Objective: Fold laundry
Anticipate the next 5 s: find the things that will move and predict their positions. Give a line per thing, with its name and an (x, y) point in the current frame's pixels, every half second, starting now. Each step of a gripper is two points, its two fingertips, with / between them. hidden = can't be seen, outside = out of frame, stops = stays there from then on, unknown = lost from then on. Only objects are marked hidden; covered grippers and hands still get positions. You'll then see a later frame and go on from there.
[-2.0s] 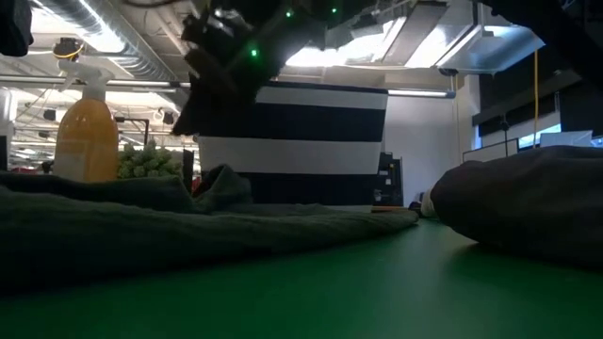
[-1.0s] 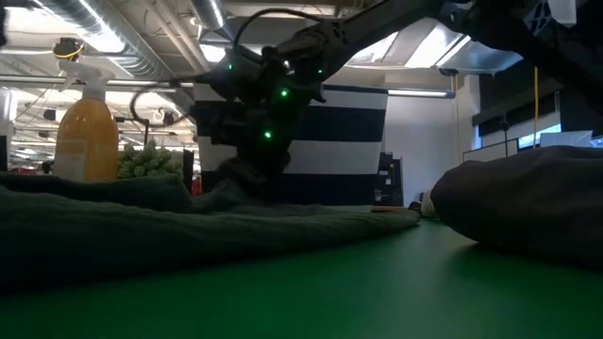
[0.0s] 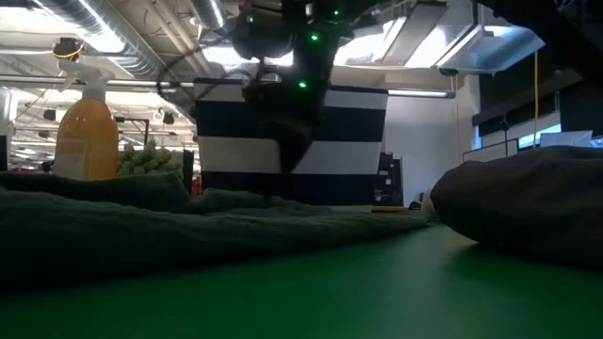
dark green garment: (164, 228) (164, 227) (164, 227) (165, 228) (166, 227) (168, 226) (171, 225) (173, 225) stops
robot's right gripper: (285, 174)/(292, 166) (236, 200)/(248, 195) (257, 214)/(261, 212) (270, 189)/(270, 189) (272, 174)/(272, 174) (288, 169)/(288, 169) (316, 190)/(316, 190) (329, 201)/(330, 201) (349, 205)/(349, 205) (366, 176)/(369, 175) (313, 161)/(319, 164)

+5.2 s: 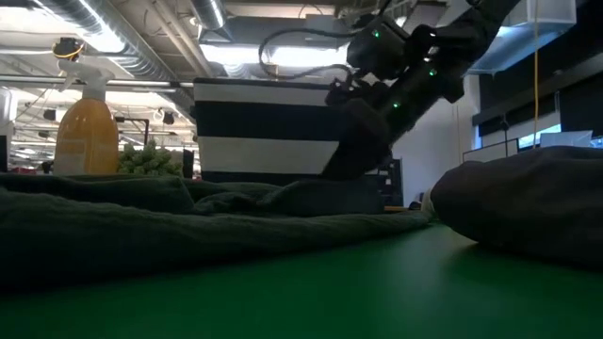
robot's left gripper: outside outside outside outside outside outside outside (55, 19)/outside (44, 19)/outside (53, 32)/outside outside
robot's right gripper: (319, 182)/(322, 185) (378, 218)/(377, 218) (332, 153)/(333, 155) (338, 186)/(340, 186) (345, 200)/(349, 200) (320, 151)/(323, 153) (300, 80)/(301, 83) (286, 55)/(287, 60) (280, 31)/(281, 37) (291, 6)/(288, 13) (320, 87)/(310, 91)

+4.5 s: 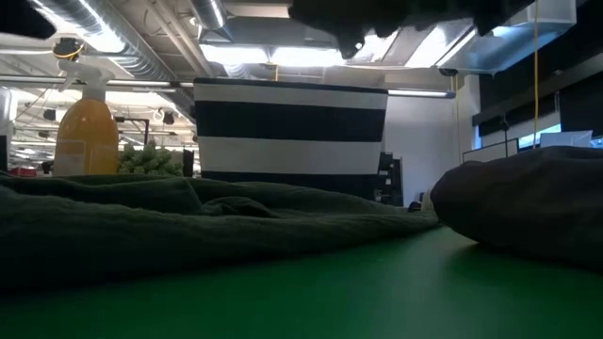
robot's left gripper: (53, 32)/outside outside outside outside outside outside outside outside outside outside outside
robot's right gripper: (291, 6)/(288, 13) (320, 87)/(310, 91) (317, 95)/(296, 98) (322, 105)/(297, 101) (297, 99)/(284, 92) (291, 94)/(280, 86) (289, 91)/(279, 85) (288, 93)/(280, 86) (284, 84)/(278, 80) (284, 84)/(278, 81) (283, 90)/(281, 85)

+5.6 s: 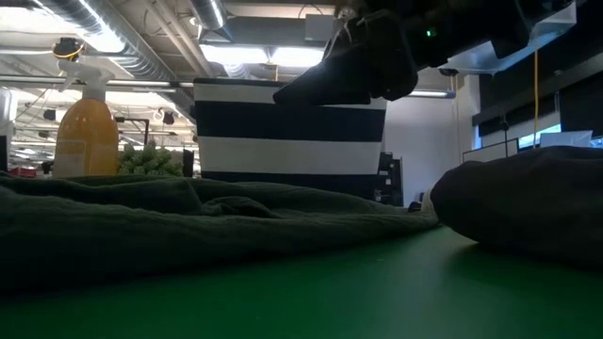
dark green garment: (174, 227) (174, 227) (174, 228) (167, 231) (158, 229) (156, 228) (155, 231) (179, 207) (155, 202) (136, 206) (138, 195)
robot's right gripper: (276, 98)/(279, 95) (276, 98)/(279, 96) (267, 73)/(270, 78) (217, 17)/(211, 28) (88, 86)/(96, 70) (83, 142)/(82, 96) outside/(12, 115) outside outside outside outside

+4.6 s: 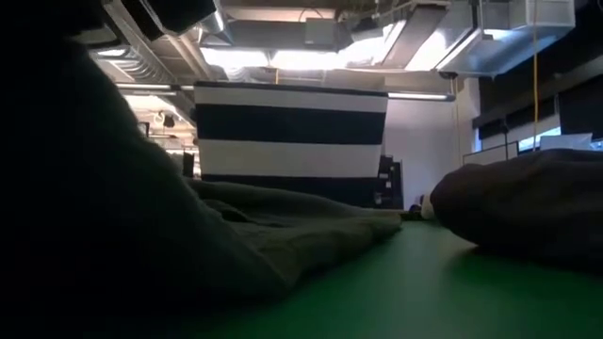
dark green garment: (132, 207) (140, 191) (213, 173) (292, 165) (278, 141) (283, 137) (308, 162) (301, 182) (300, 186) (299, 191) (298, 197)
robot's left gripper: outside outside outside outside outside outside (240, 109)/(240, 109) (246, 140)/(246, 140) (235, 149)/(235, 149) (227, 164)/(227, 164) (197, 184)/(201, 184)
robot's right gripper: outside outside outside outside outside (327, 17)/(327, 17) (326, 112)/(326, 112) (329, 151)/(329, 151) (330, 155)/(330, 155) (324, 159)/(324, 159) (333, 176)/(334, 177)

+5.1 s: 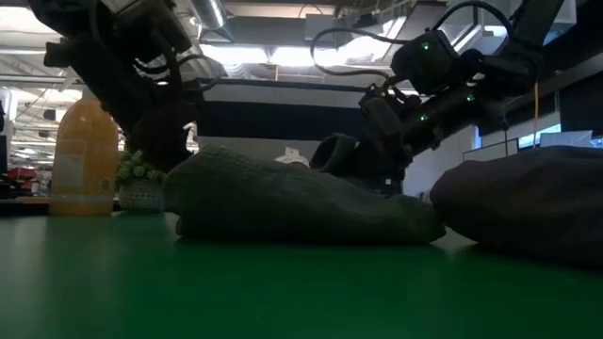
dark green garment: (298, 198) (298, 198) (298, 198) (298, 198) (298, 198) (297, 200) (296, 203) (297, 208) stops
robot's left gripper: (195, 183)/(200, 183) (198, 176)/(204, 175) (230, 121)/(233, 118) (246, 161)/(240, 175) (240, 148)/(243, 164) (212, 146)/(216, 161) (221, 120)/(222, 125) (245, 141)/(245, 142) (131, 196)/(102, 191) (208, 109)/(207, 107) (124, 211)/(108, 219)
robot's right gripper: (333, 175)/(335, 177) (330, 171)/(337, 181) (332, 176)/(342, 185) (332, 175)/(343, 185) (335, 180)/(344, 189) (345, 188)/(354, 193) (341, 113)/(341, 129) (325, 146)/(322, 155) (339, 217)/(338, 217) (335, 211)/(335, 211) (336, 211)/(336, 212)

